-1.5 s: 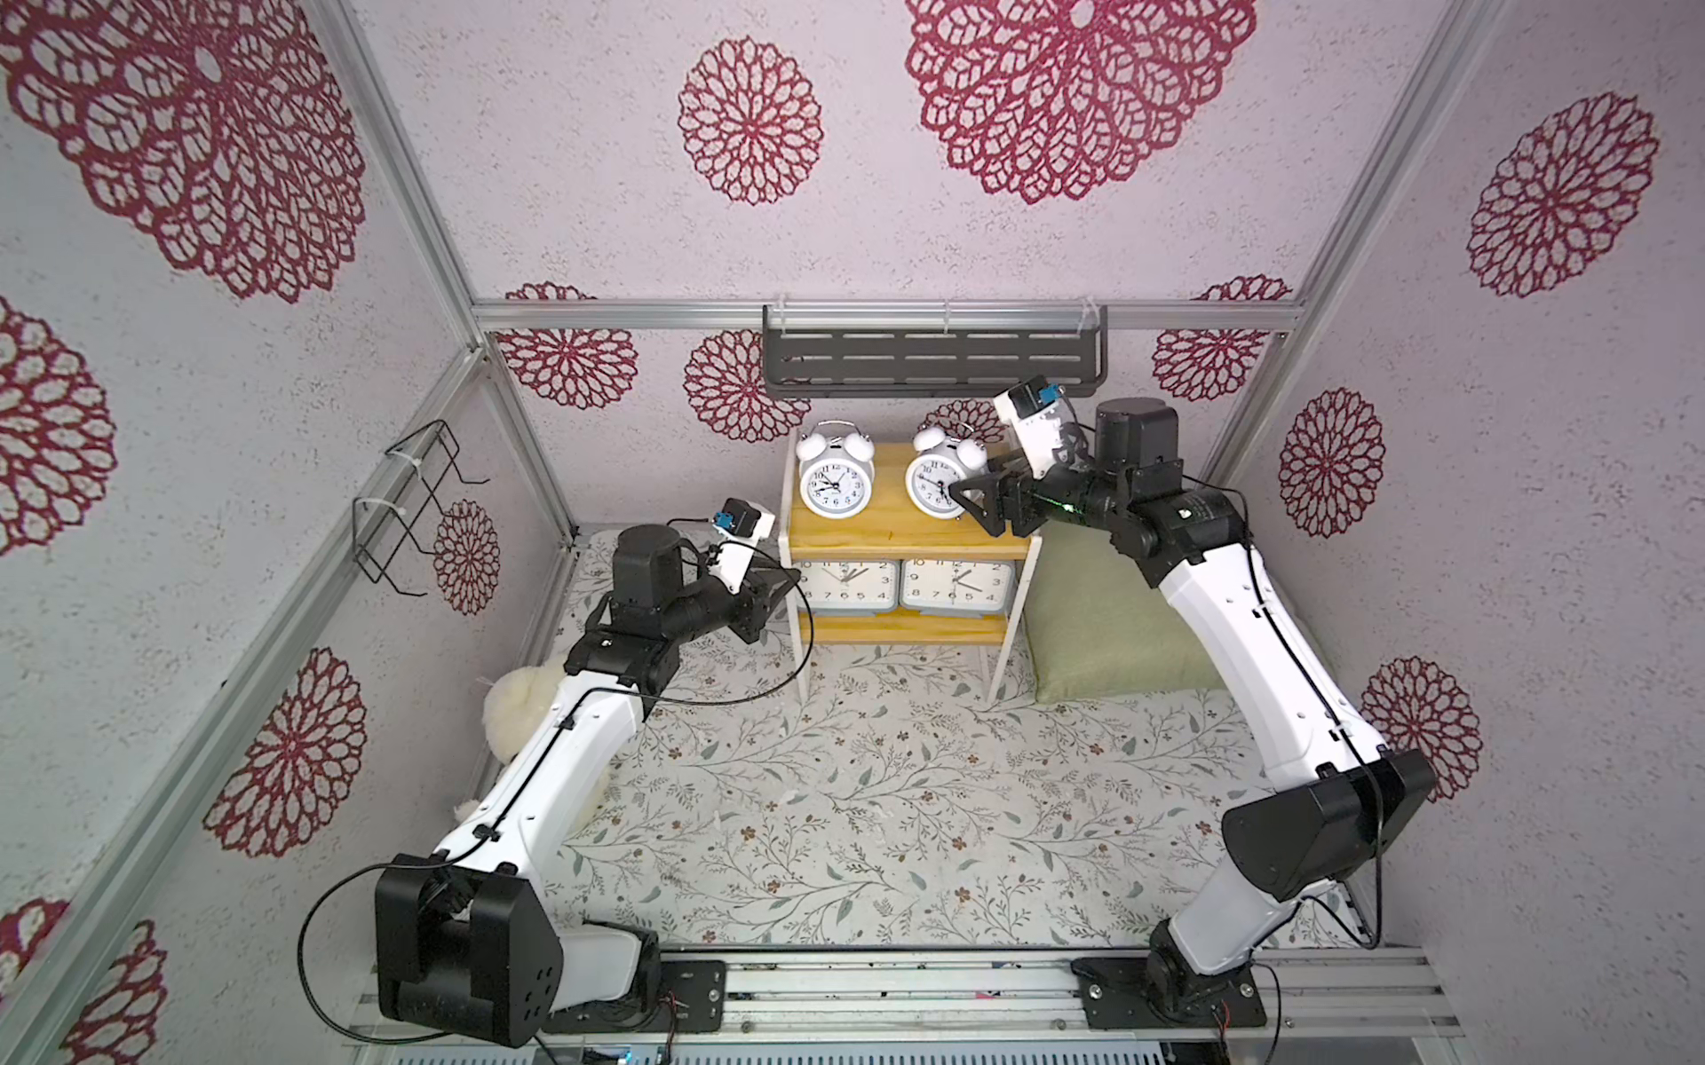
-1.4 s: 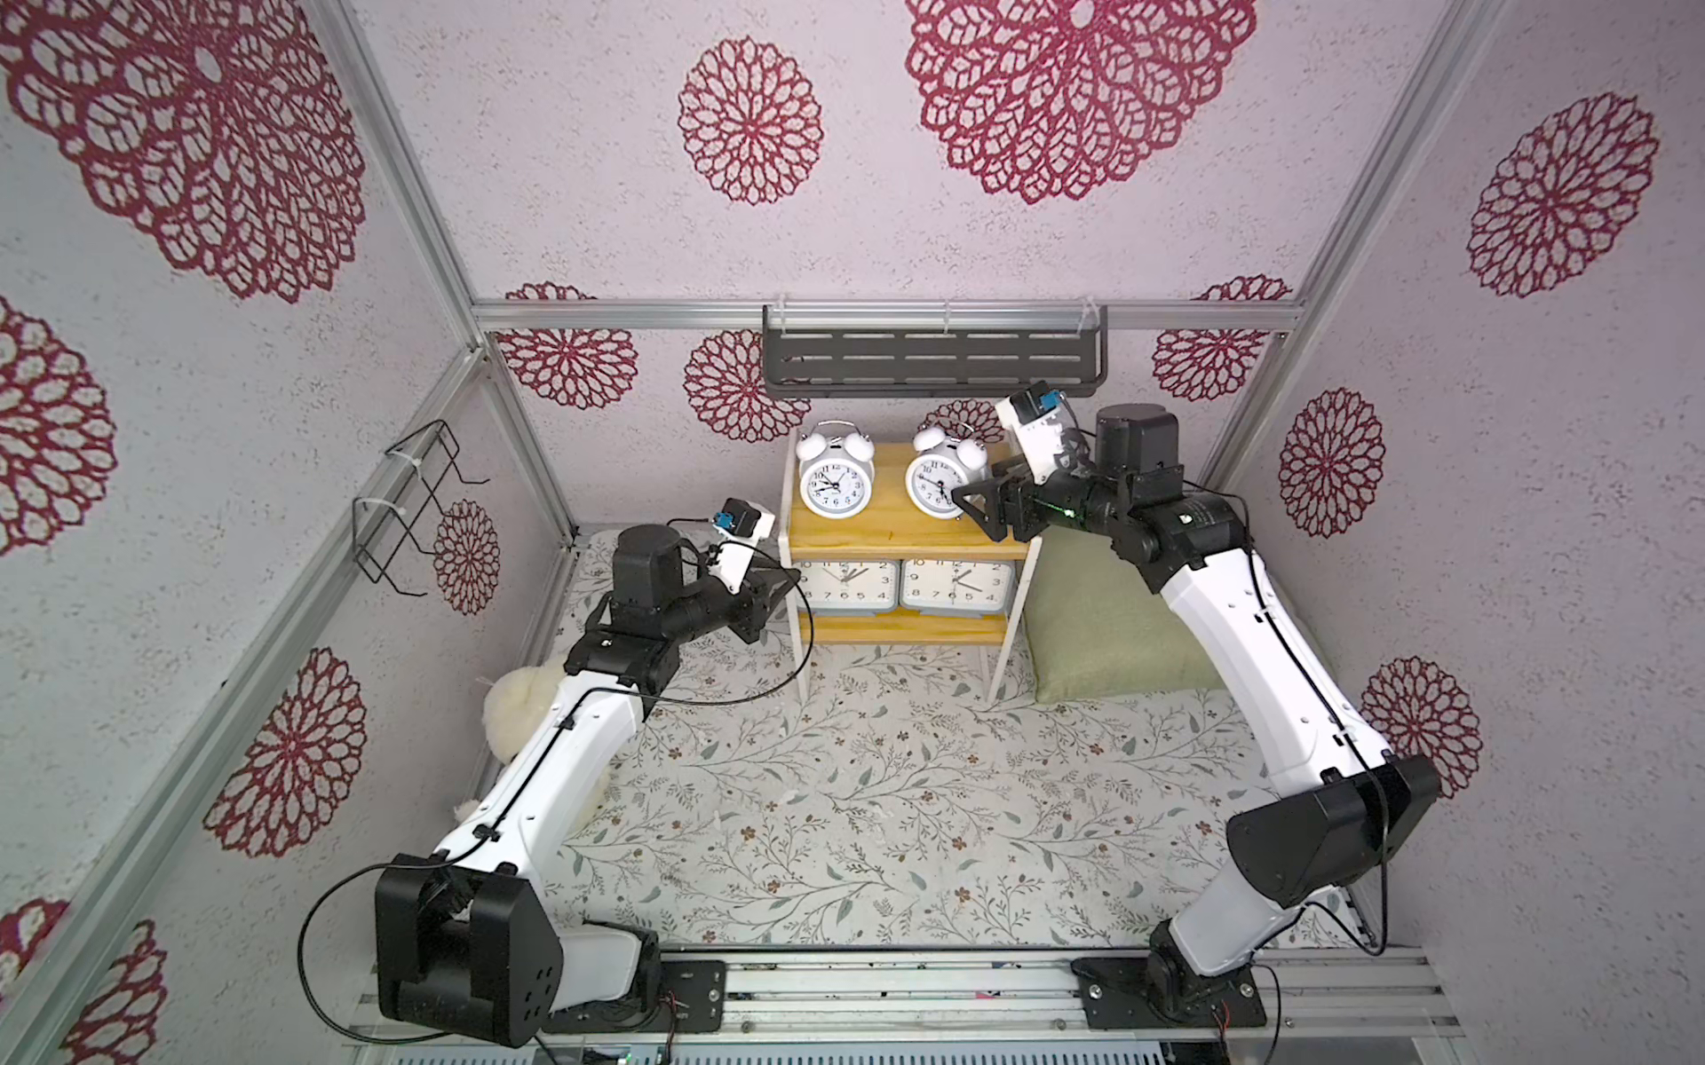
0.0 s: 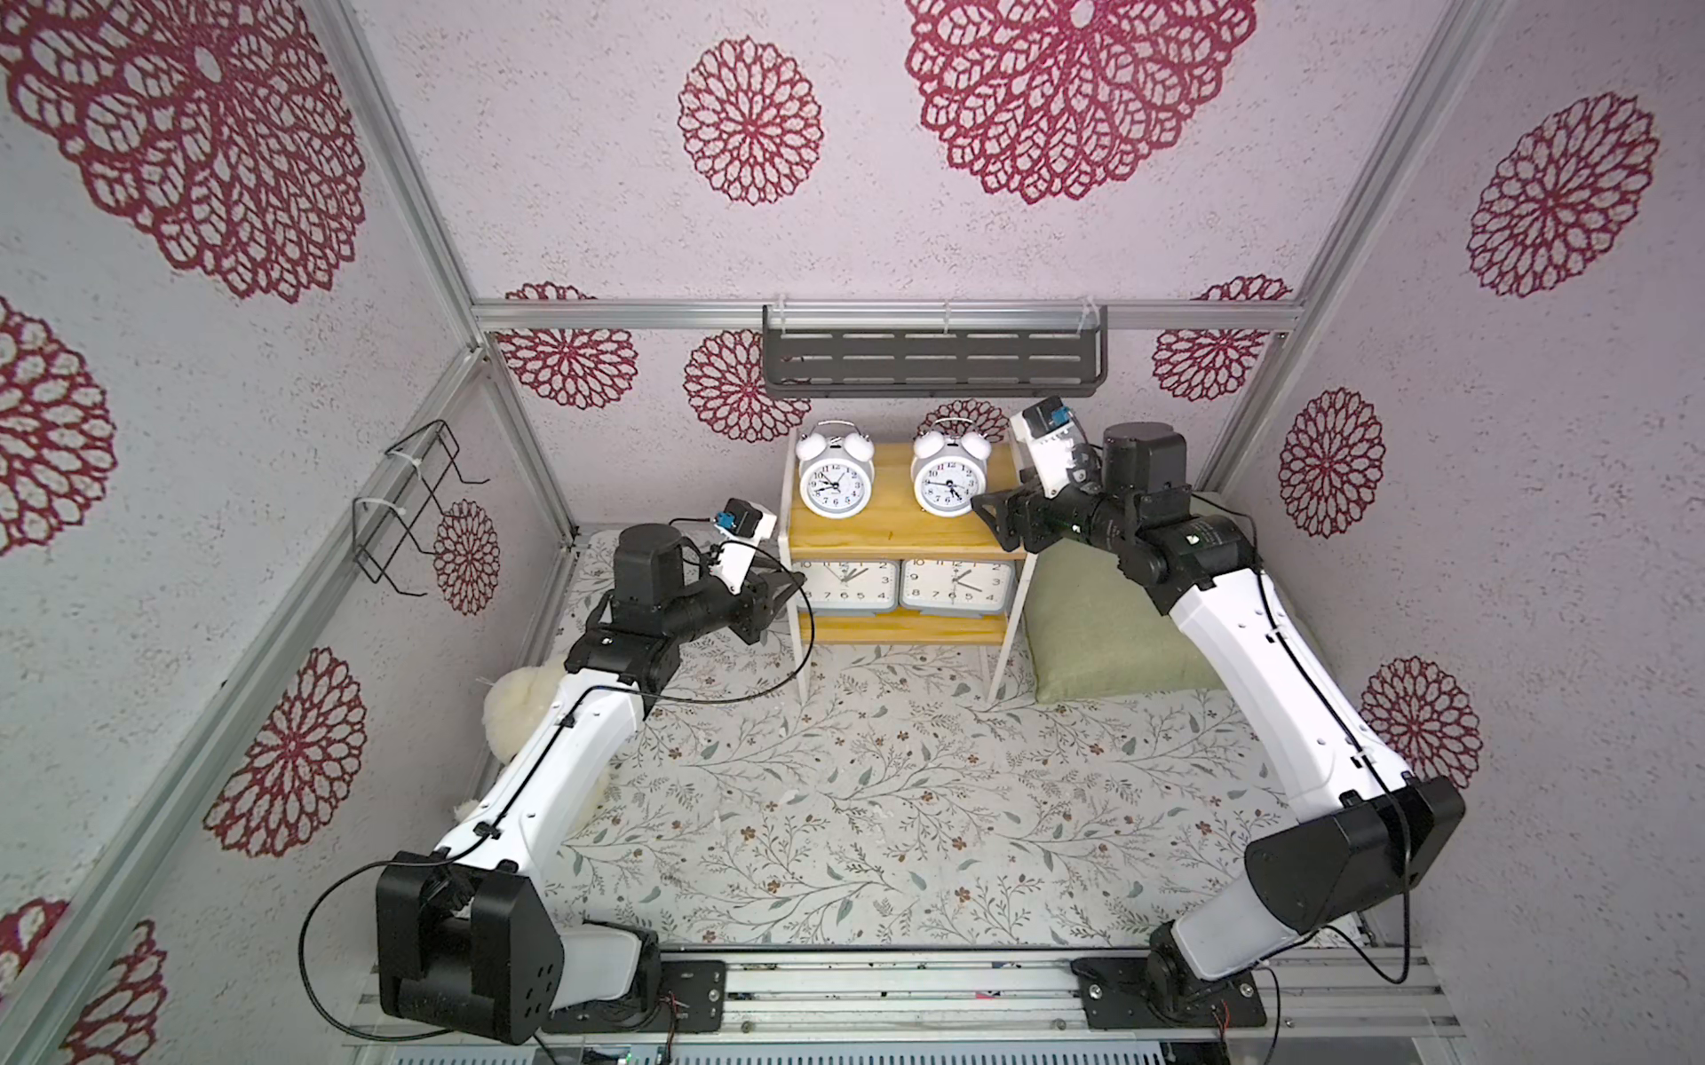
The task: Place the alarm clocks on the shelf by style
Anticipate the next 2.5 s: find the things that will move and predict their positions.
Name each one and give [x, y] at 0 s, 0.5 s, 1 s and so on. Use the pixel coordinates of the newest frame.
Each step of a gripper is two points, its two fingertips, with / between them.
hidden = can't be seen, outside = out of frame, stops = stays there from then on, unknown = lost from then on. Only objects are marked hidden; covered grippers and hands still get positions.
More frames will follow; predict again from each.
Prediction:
robot's left gripper: [788, 568]/[803, 580] [743, 568]/[788, 598] [638, 615]/[713, 616] [602, 658]/[674, 649] [596, 654]/[665, 646] [609, 668]/[673, 661]
robot's right gripper: [977, 501]/[1024, 475] [1019, 511]/[1080, 479] [1065, 612]/[1137, 599] [1094, 671]/[1168, 677] stops

